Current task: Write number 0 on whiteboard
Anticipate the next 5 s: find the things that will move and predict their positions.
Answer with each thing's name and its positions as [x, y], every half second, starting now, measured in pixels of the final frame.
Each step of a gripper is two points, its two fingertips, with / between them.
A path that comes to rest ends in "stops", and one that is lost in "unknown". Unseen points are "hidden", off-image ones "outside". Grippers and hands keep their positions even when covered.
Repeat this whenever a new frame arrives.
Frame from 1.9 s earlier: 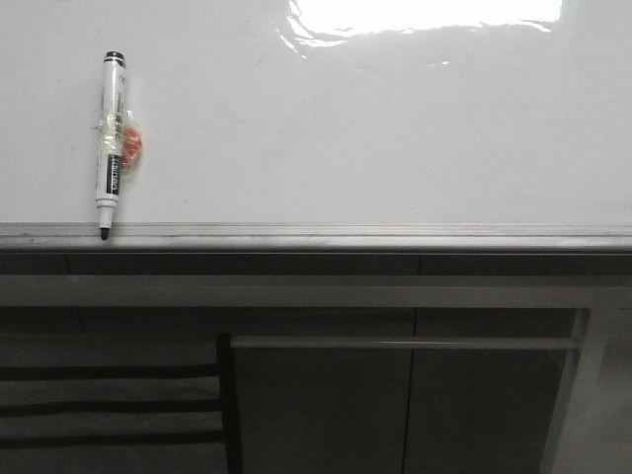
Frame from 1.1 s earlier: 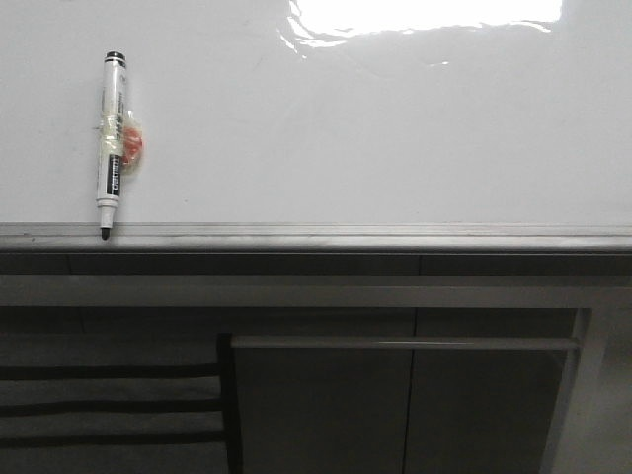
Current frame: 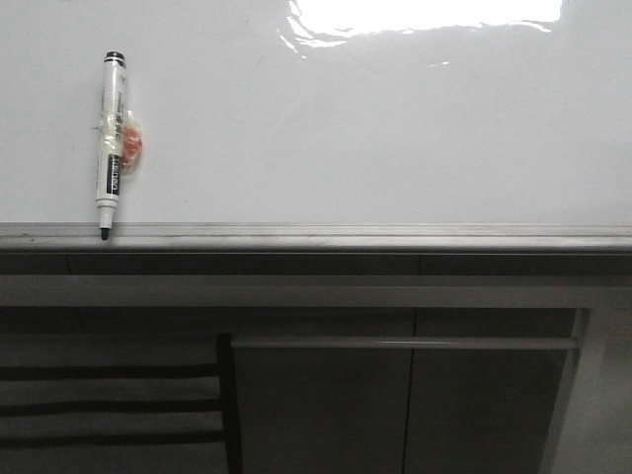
white marker with taped red magnet: [113, 143] [113, 143] [113, 143] [113, 143] [113, 143] [113, 143] [144, 133] [242, 72] [305, 57] [307, 58] [306, 64]
left gripper: outside outside outside outside [71, 158]/[98, 193] [136, 178]/[150, 194] [170, 182]/[155, 185] [248, 149]/[224, 130] [291, 152]/[265, 117] [287, 152]/[262, 116] [211, 66]/[171, 42]

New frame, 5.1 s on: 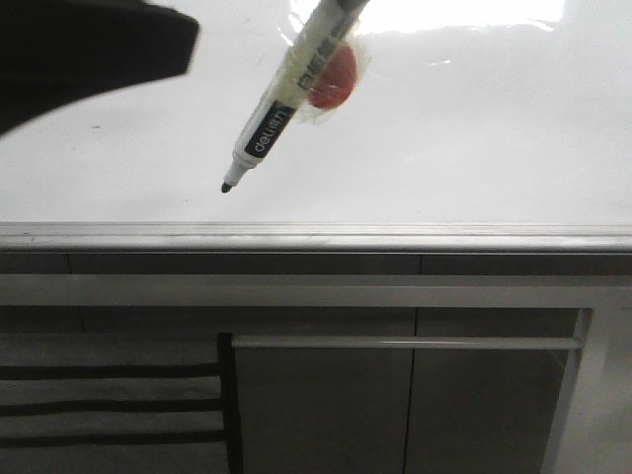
white marker with taped red magnet: [306, 66] [271, 108] [236, 150] [242, 99] [258, 95] [252, 137] [232, 128] [195, 145] [161, 102] [118, 94] [72, 94]
left gripper: [192, 45]/[148, 25] outside outside outside outside outside outside outside [172, 186]/[128, 118] [134, 176]/[97, 127] [88, 163]/[57, 137]
right gripper: [350, 4]/[334, 0] [293, 66]/[295, 63] [237, 128]/[256, 126] [245, 78]/[264, 75] [265, 73]/[283, 70] [259, 115]/[277, 111] [240, 97]/[261, 92] [209, 94]/[234, 87] [181, 39]/[204, 31] outside outside

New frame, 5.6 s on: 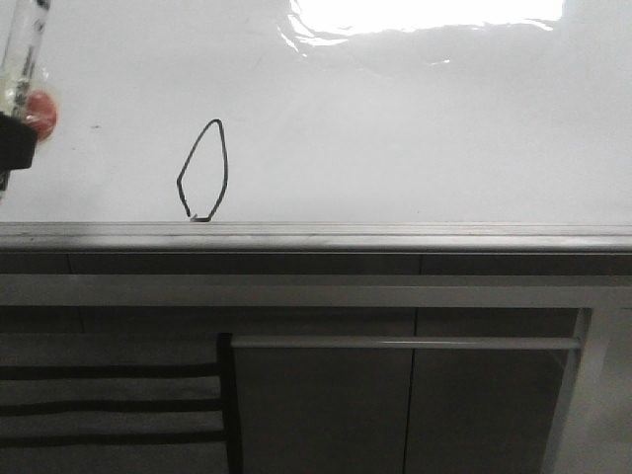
white marker with taped red magnet: [18, 95] [69, 123] [111, 145] [116, 154] [115, 196] stops
left gripper: [32, 148]/[10, 150] [89, 138]/[76, 159] [137, 129]/[130, 166] [148, 128]/[141, 167] [153, 128]/[158, 166] [150, 128]/[139, 167] [151, 114]/[158, 148] [117, 96]/[153, 119] [18, 71]/[102, 70] outside outside

